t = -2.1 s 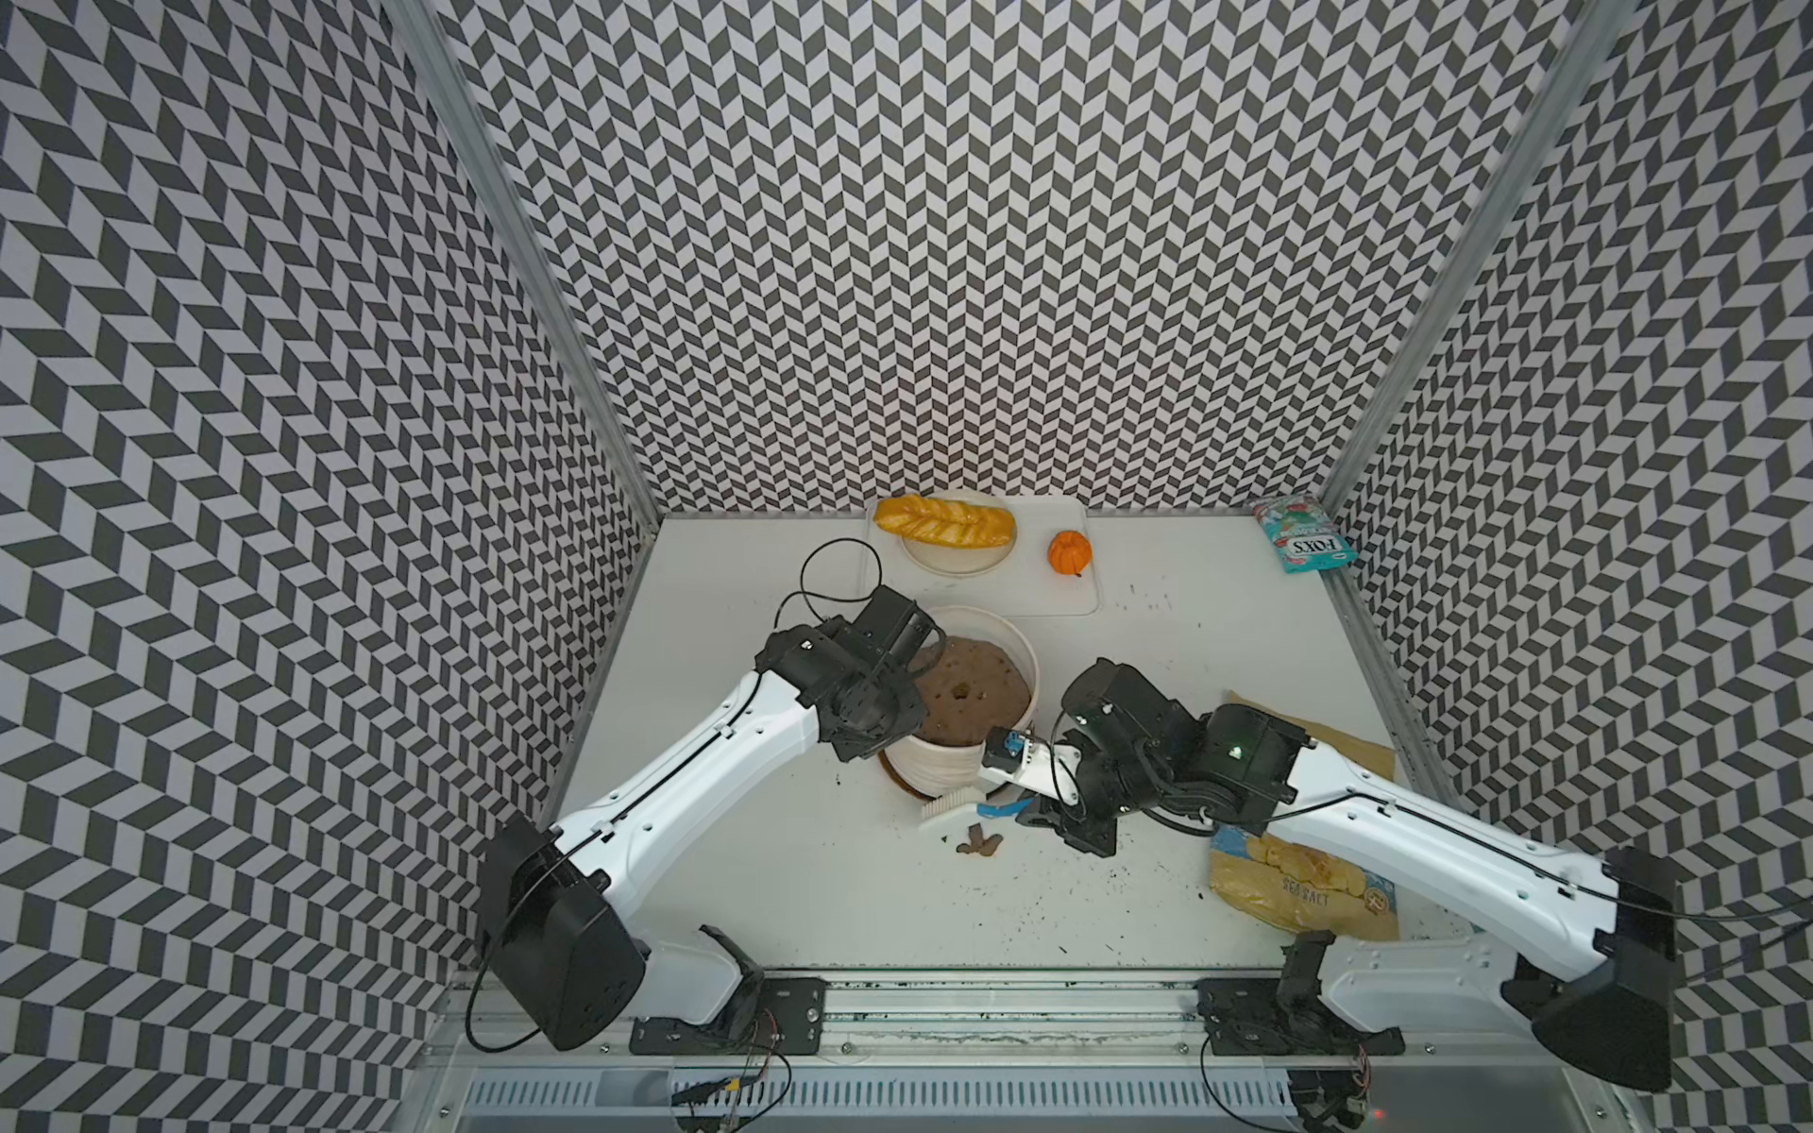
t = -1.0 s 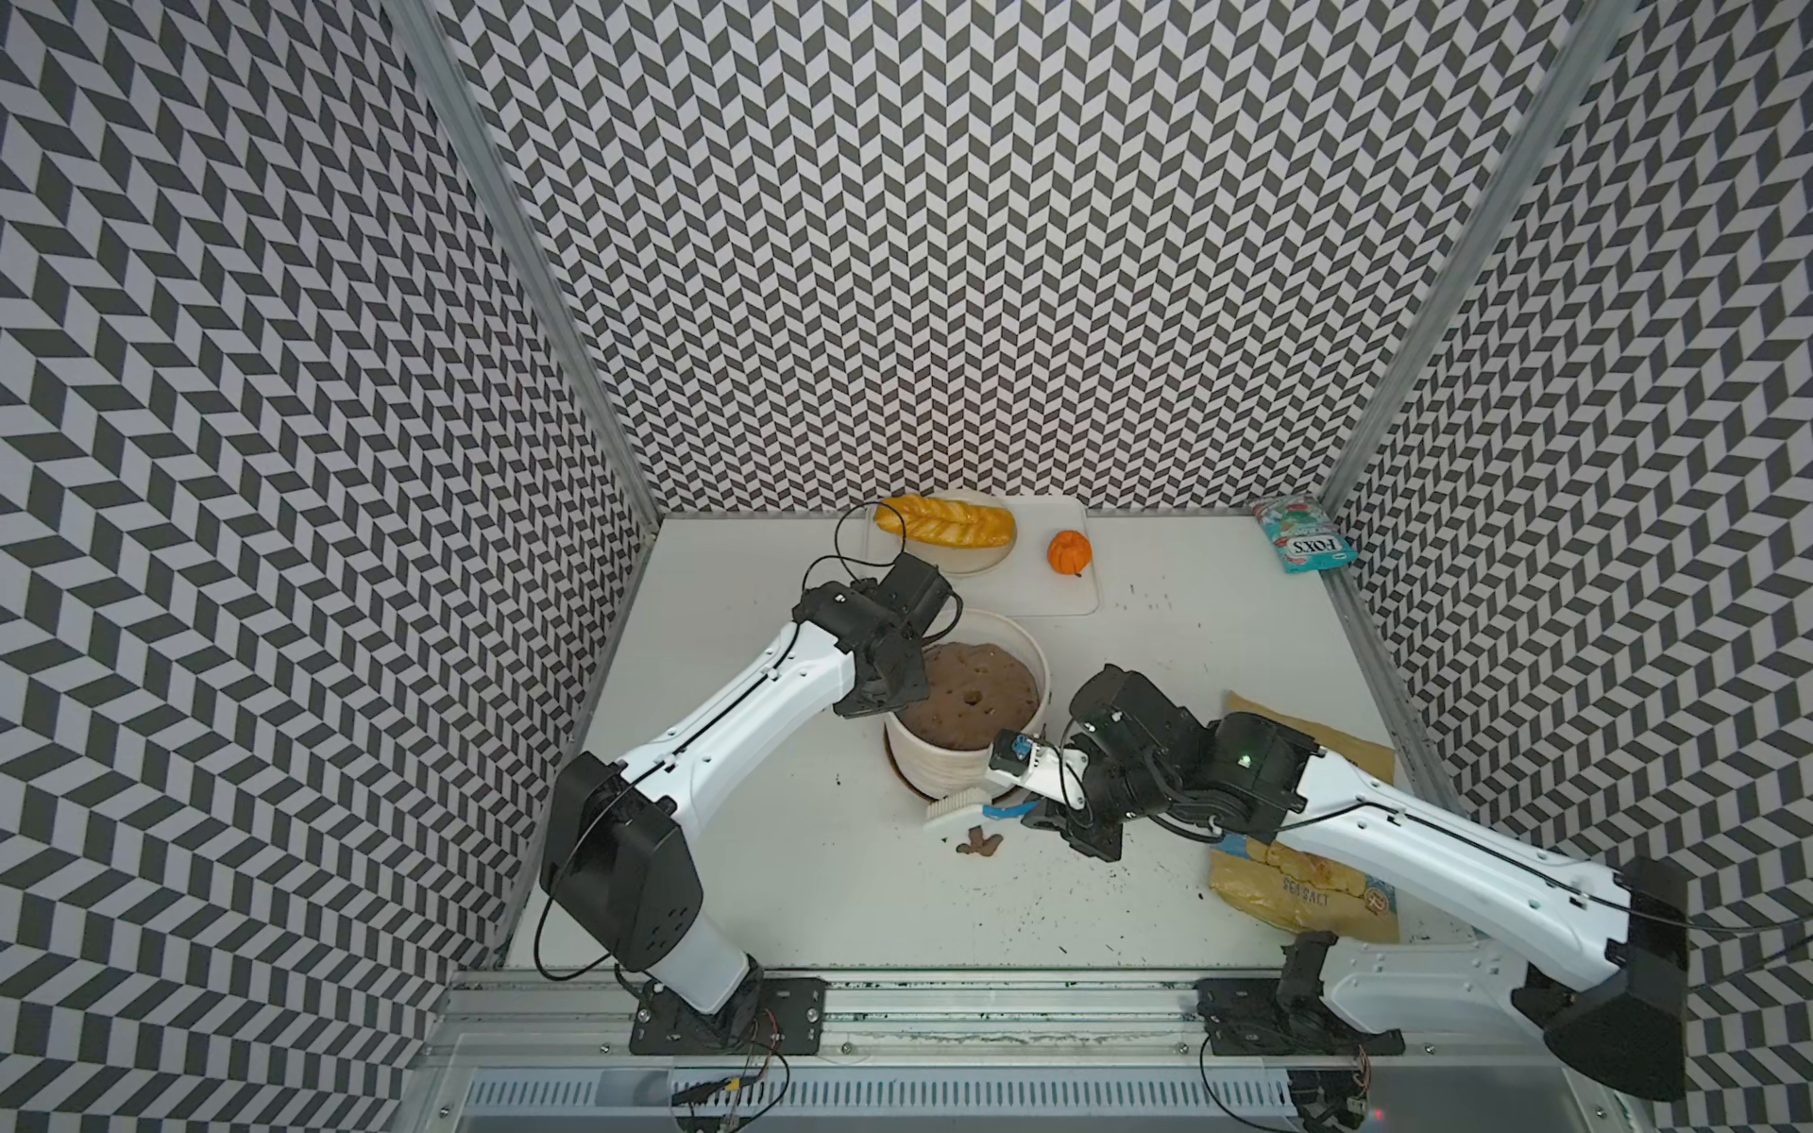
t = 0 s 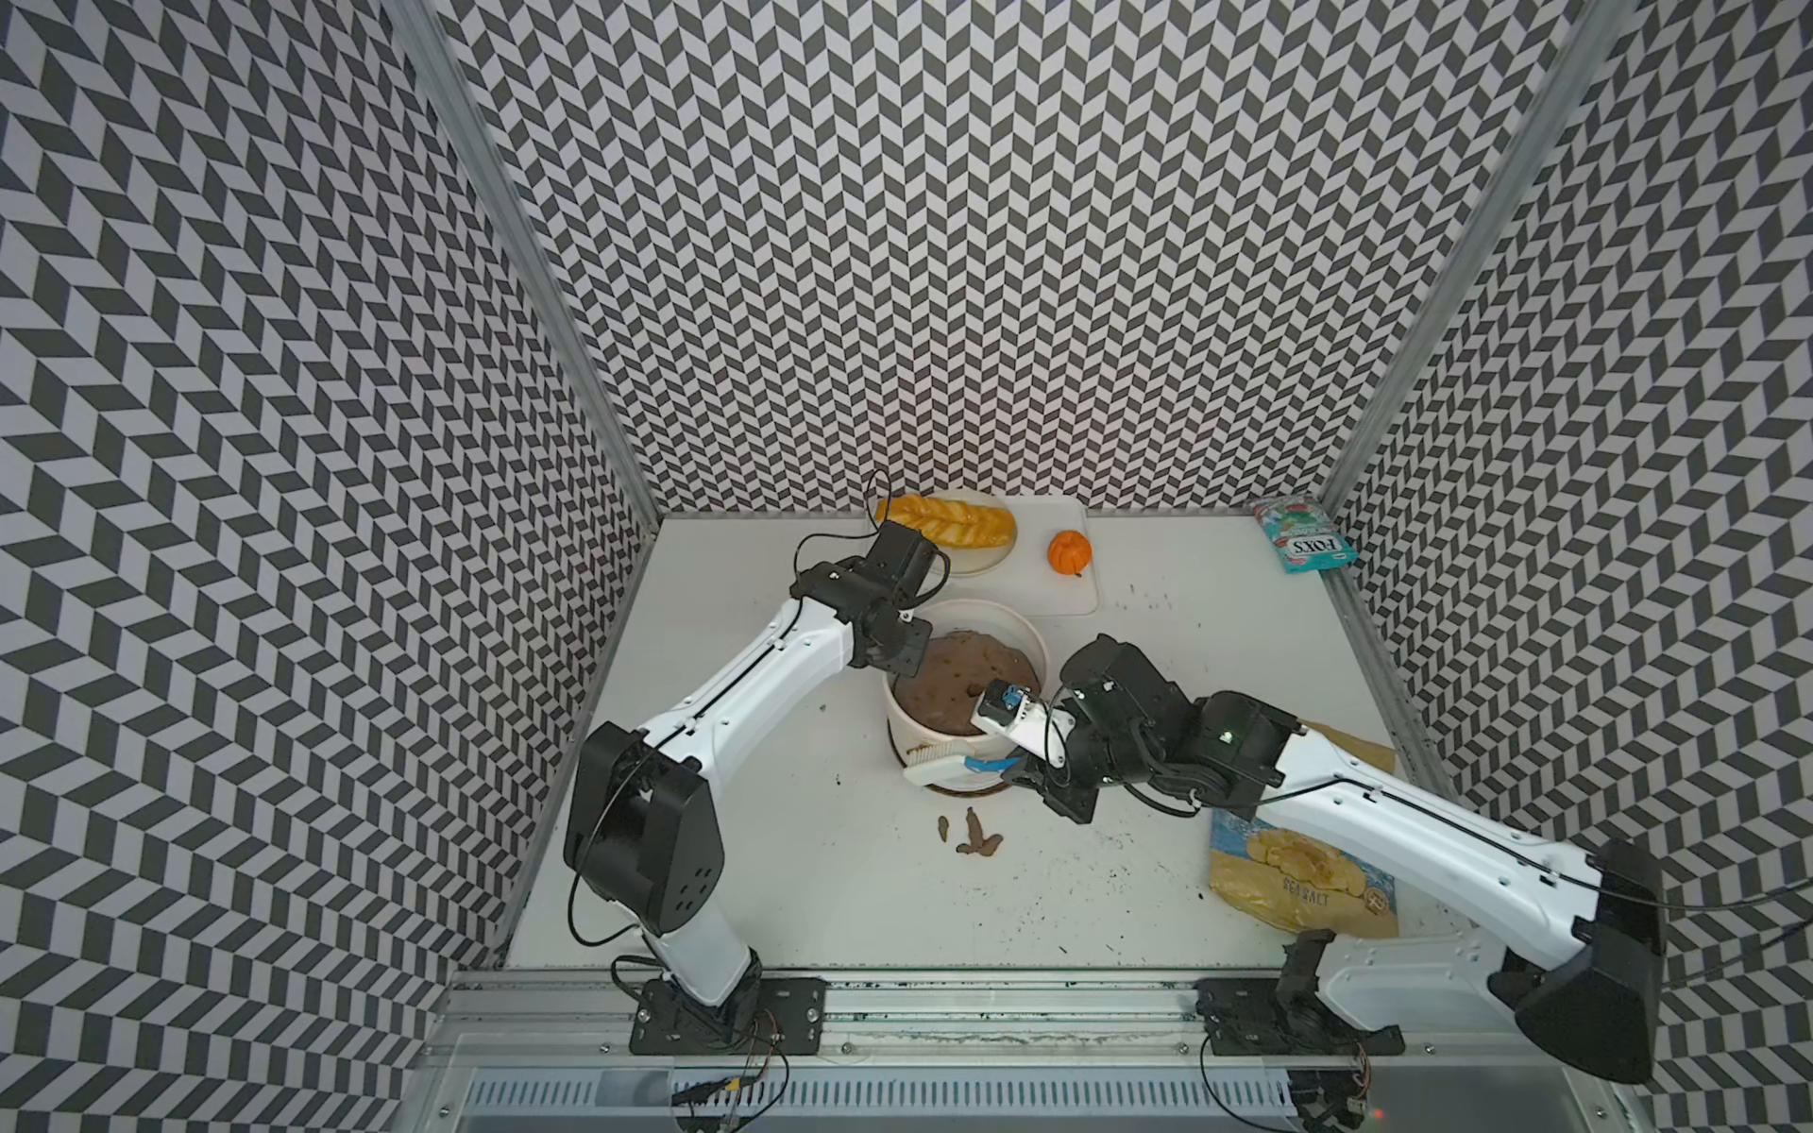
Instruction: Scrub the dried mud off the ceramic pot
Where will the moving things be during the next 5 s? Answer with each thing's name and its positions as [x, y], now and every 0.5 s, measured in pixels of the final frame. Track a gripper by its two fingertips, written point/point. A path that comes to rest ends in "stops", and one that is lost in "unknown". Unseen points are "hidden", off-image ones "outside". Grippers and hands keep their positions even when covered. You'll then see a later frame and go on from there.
left gripper: [889, 666]/[912, 674] [889, 657]/[912, 668] [892, 653]/[912, 664] [894, 649]/[913, 661] [897, 645]/[915, 658] [900, 641]/[917, 655] [905, 633]/[922, 648] [909, 631]/[926, 645] [908, 630]/[925, 644] [901, 648]/[920, 659] [892, 683]/[915, 687]

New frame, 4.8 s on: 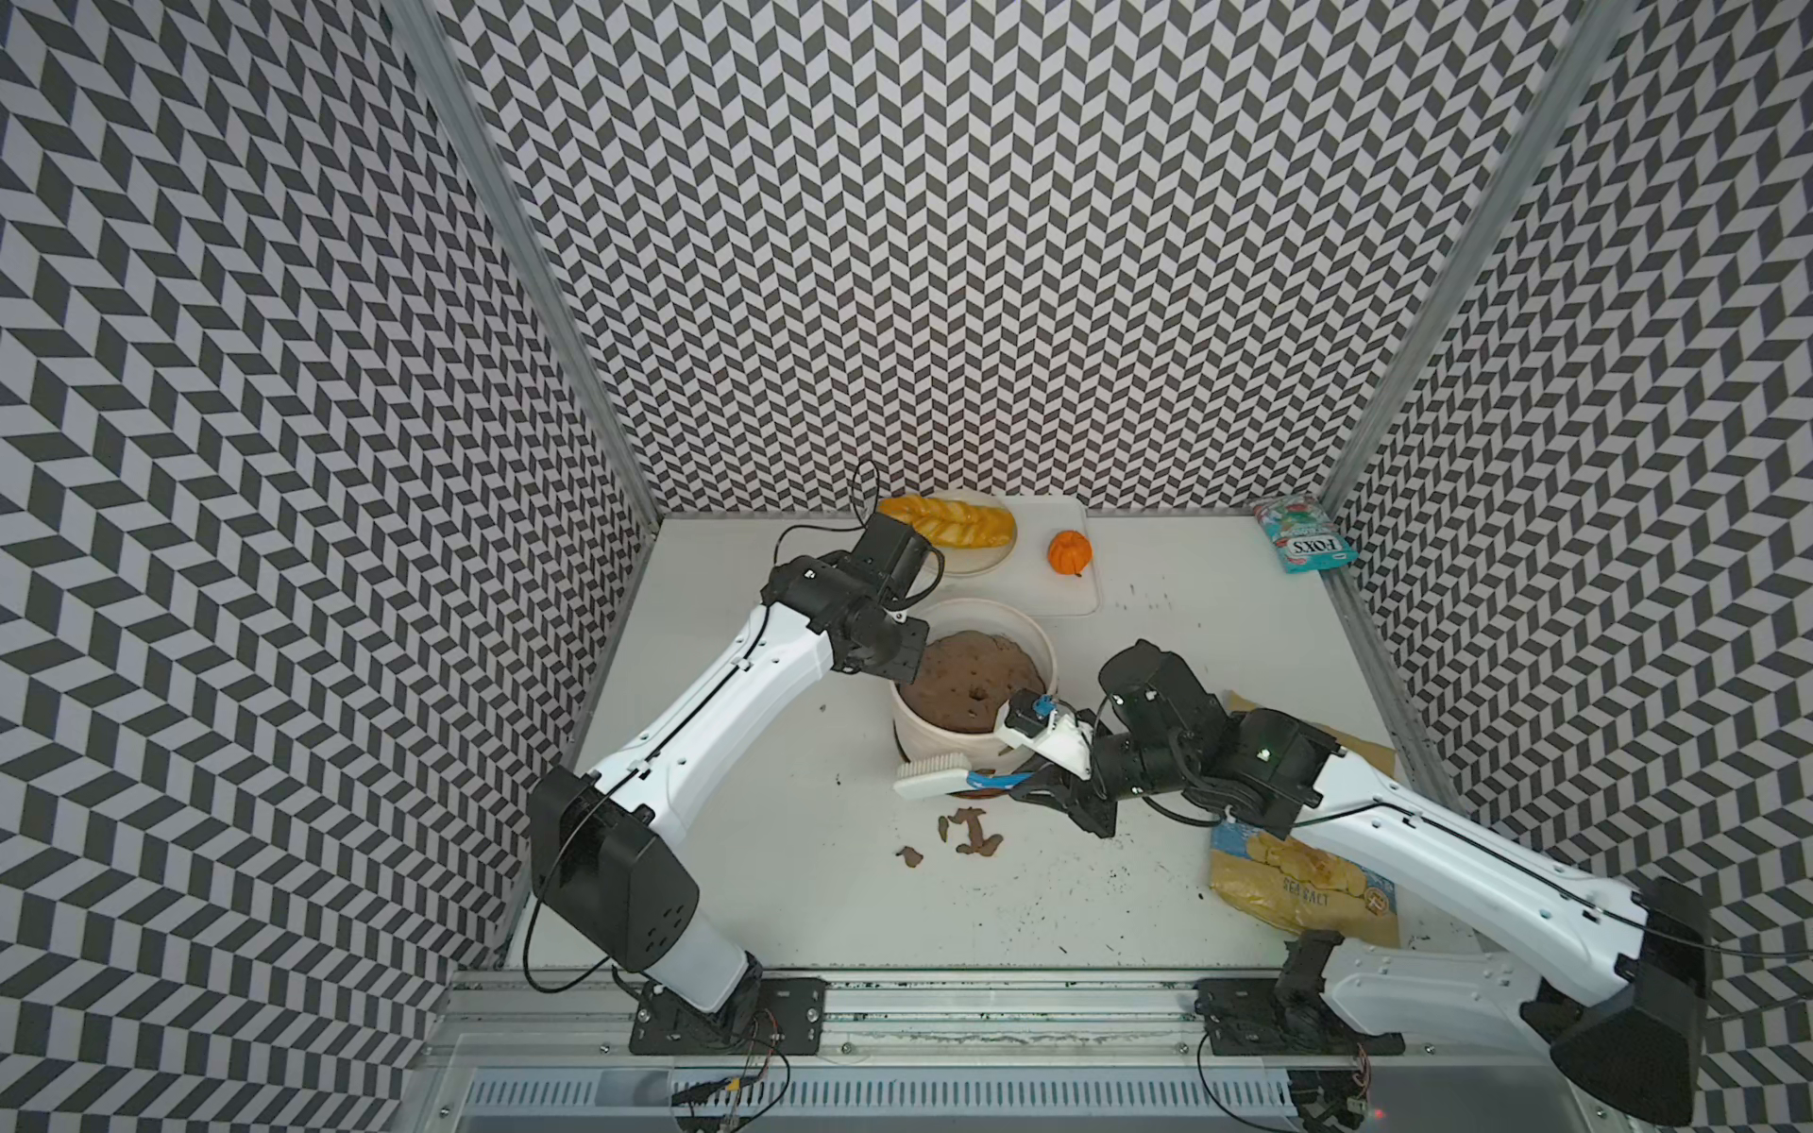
white scrub brush with blue handle: [963, 782] [960, 779] [963, 779] [963, 785] [965, 785] [969, 793] [973, 804] [972, 805] [968, 801] [972, 804] [991, 821]
right gripper: [1009, 793]/[1014, 773] [1006, 787]/[1011, 770] [1009, 790]/[1014, 773] [1009, 796]/[1014, 779] [1007, 802]/[1016, 785] [1004, 816]/[1015, 799] [1003, 829]/[1014, 814] [1000, 830]/[1011, 816] [995, 827]/[1006, 812] [997, 830]/[1009, 816] [1025, 847]/[1037, 830]

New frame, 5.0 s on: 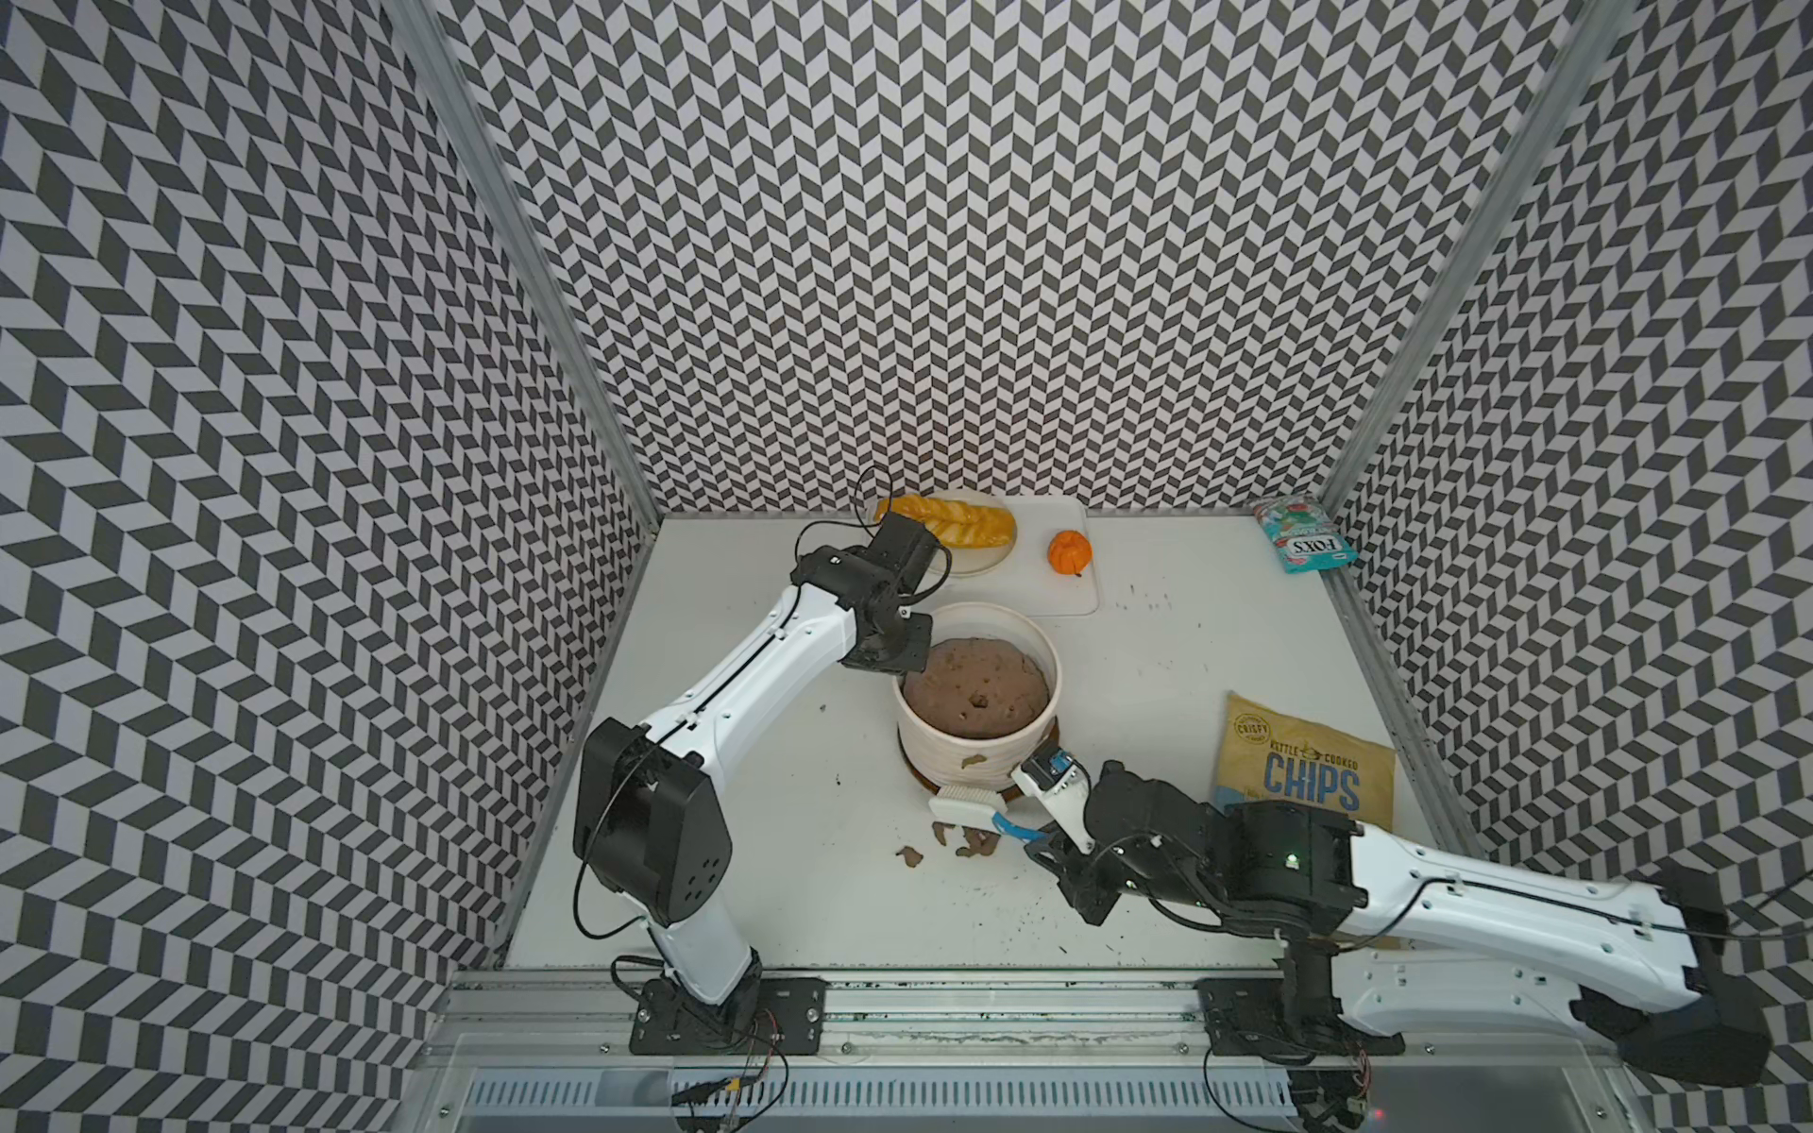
white scrub brush with blue handle: [992, 821] [989, 776] [988, 777] [986, 778] [989, 773] [1000, 785] [1002, 797] [991, 810] [978, 806] [972, 795] [972, 791]
left gripper: [898, 668]/[921, 674] [895, 663]/[918, 671] [896, 656]/[918, 666] [897, 650]/[918, 660] [901, 637]/[918, 651] [904, 632]/[921, 646] [904, 632]/[921, 646] [905, 632]/[922, 646] [906, 630]/[925, 642] [898, 661]/[922, 668] [897, 696]/[923, 695]
right gripper: [1025, 847]/[1037, 830] [1025, 796]/[1034, 779] [1025, 797]/[1034, 779] [1025, 798]/[1034, 779] [1025, 790]/[1034, 773] [1034, 796]/[1042, 779] [1034, 808]/[1042, 791] [1029, 820]/[1036, 803] [1020, 817]/[1028, 800] stops

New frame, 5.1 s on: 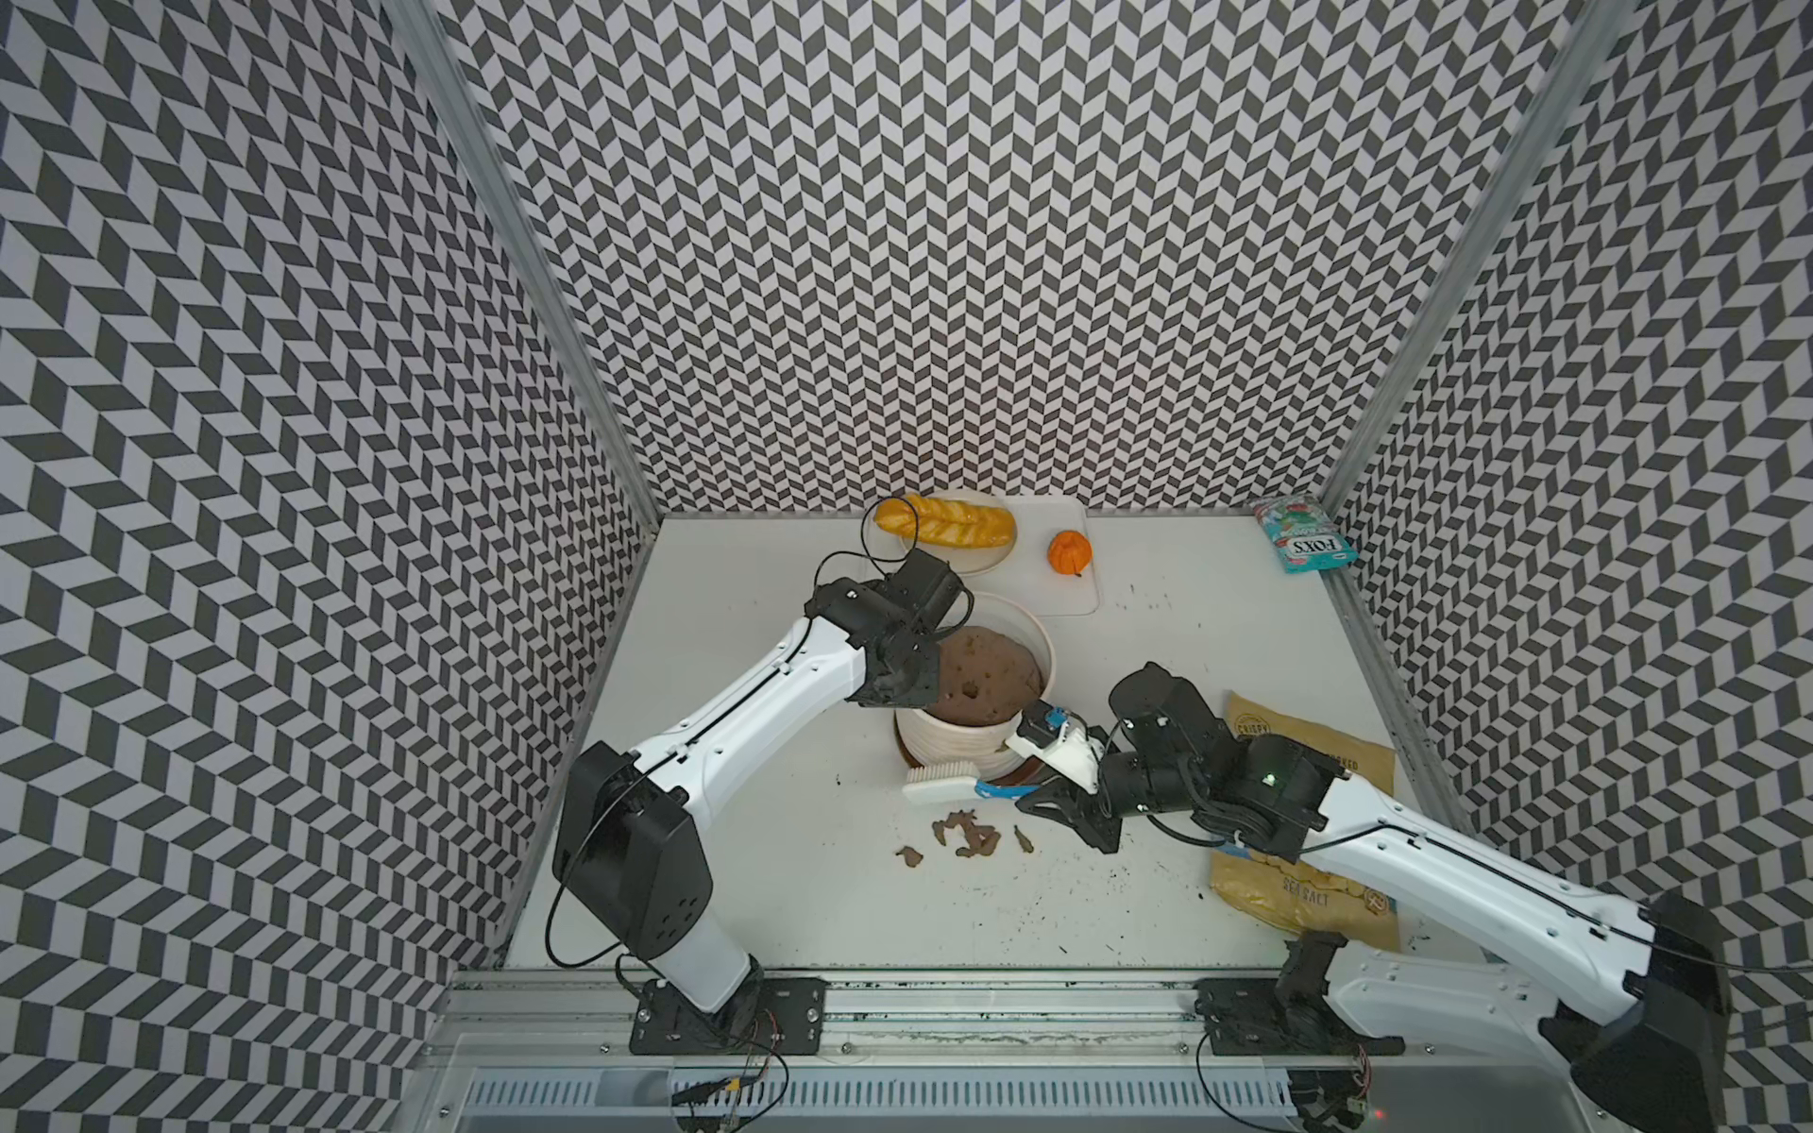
white scrub brush with blue handle: [972, 790] [973, 782] [974, 773] [974, 765] [972, 761] [969, 757] [966, 753] [972, 779] [969, 787] [984, 754] [999, 720]
left gripper: [898, 702]/[924, 700] [898, 684]/[922, 685] [898, 665]/[920, 669] [898, 646]/[918, 654] [898, 642]/[918, 651] [898, 638]/[918, 649] [898, 634]/[918, 646] [898, 634]/[918, 646] [898, 632]/[918, 643] [905, 623]/[929, 626] [911, 614]/[940, 608]
right gripper: [1014, 804]/[1023, 787] [1013, 798]/[1022, 781] [1012, 791]/[1021, 774] [1011, 785]/[1020, 768] [1008, 781]/[1018, 764] [1006, 777]/[1016, 760] [1003, 773]/[1014, 756] [1000, 804]/[1011, 787] [1003, 810]/[1014, 793] [1019, 781]/[1031, 764] [1036, 751]/[1047, 734]

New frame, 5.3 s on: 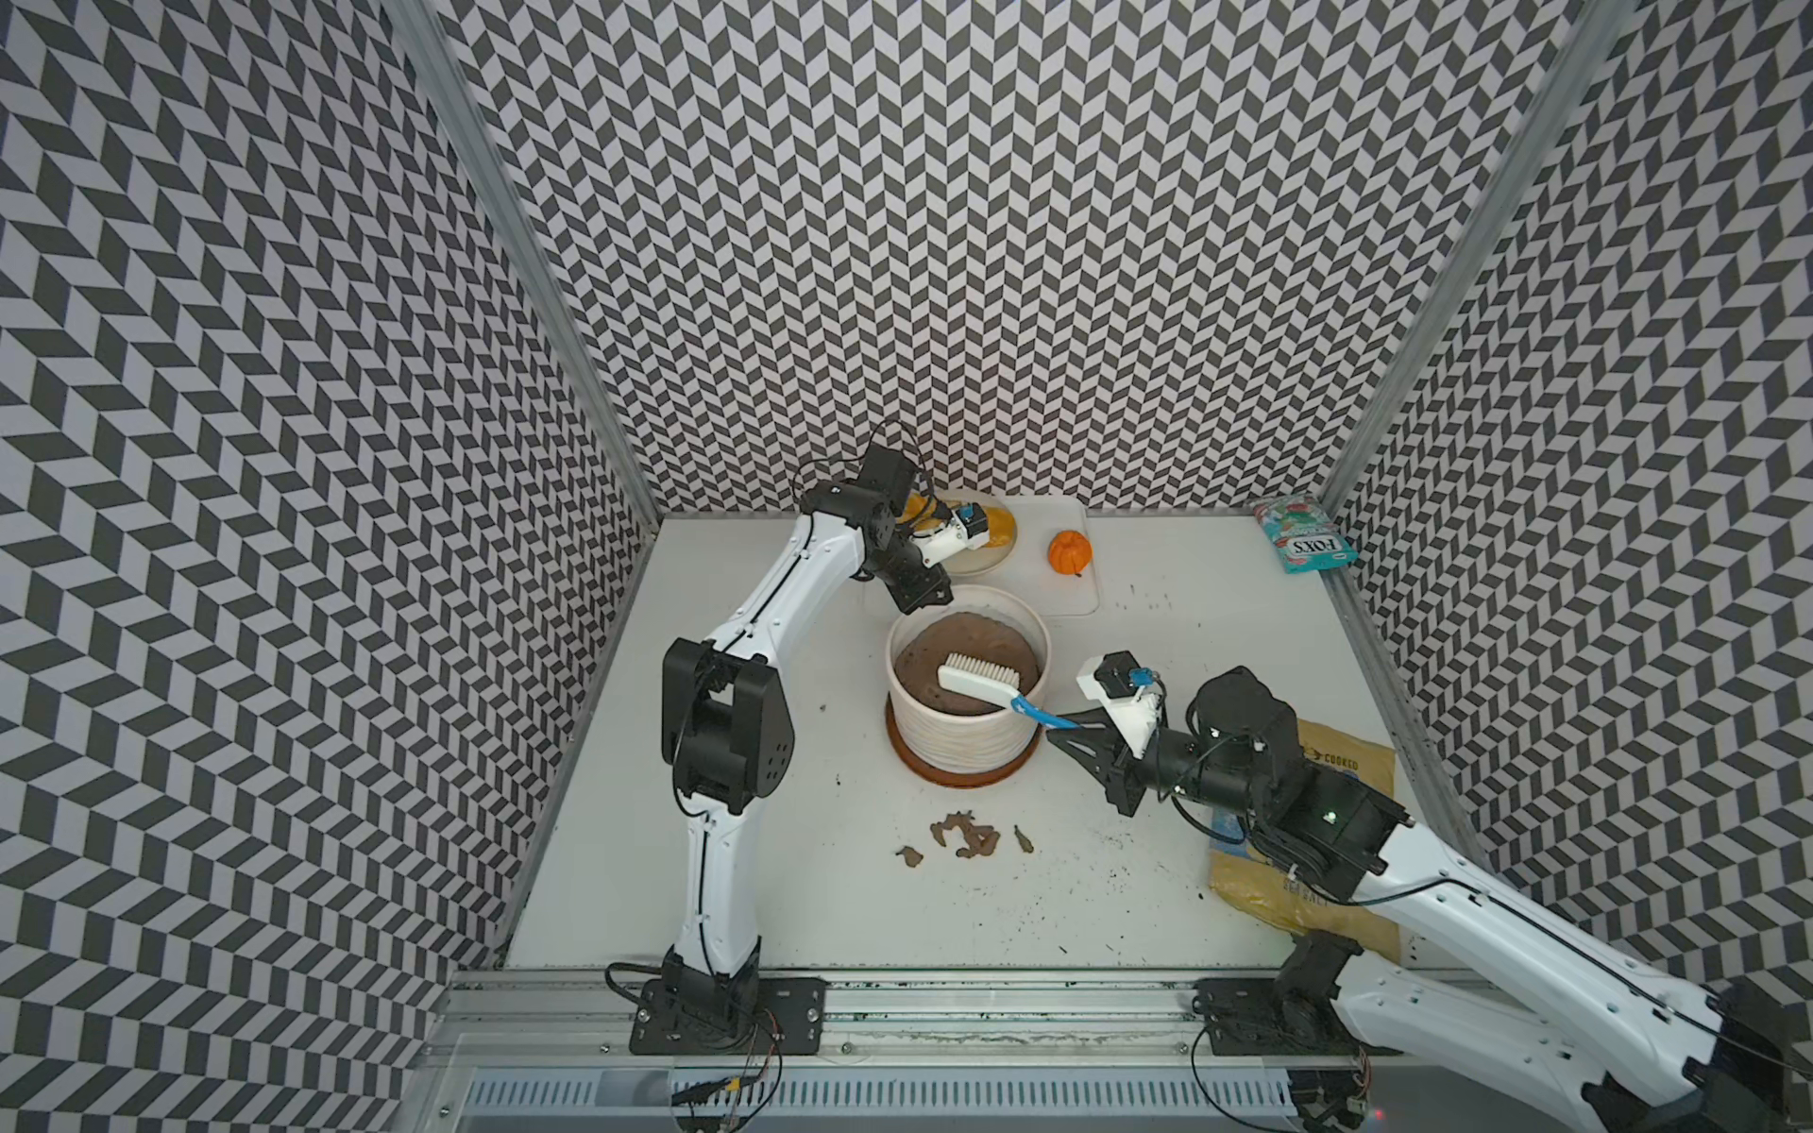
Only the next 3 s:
white scrub brush with blue handle: [1009, 700] [1068, 667] [1110, 651] [1092, 692] [1090, 711] [1085, 724] [1079, 737]
left gripper: [915, 609]/[946, 598] [910, 600]/[940, 576] [896, 605]/[918, 566] [861, 657]/[859, 604] [852, 678]/[842, 626] [836, 682]/[824, 628] [810, 686]/[796, 635]
right gripper: [1045, 734]/[1057, 717] [1091, 707]/[1107, 693] [1122, 693]/[1141, 683] [1104, 726]/[1121, 717] [1101, 745]/[1118, 736] [1118, 739]/[1133, 722] [1165, 703]/[1176, 663]

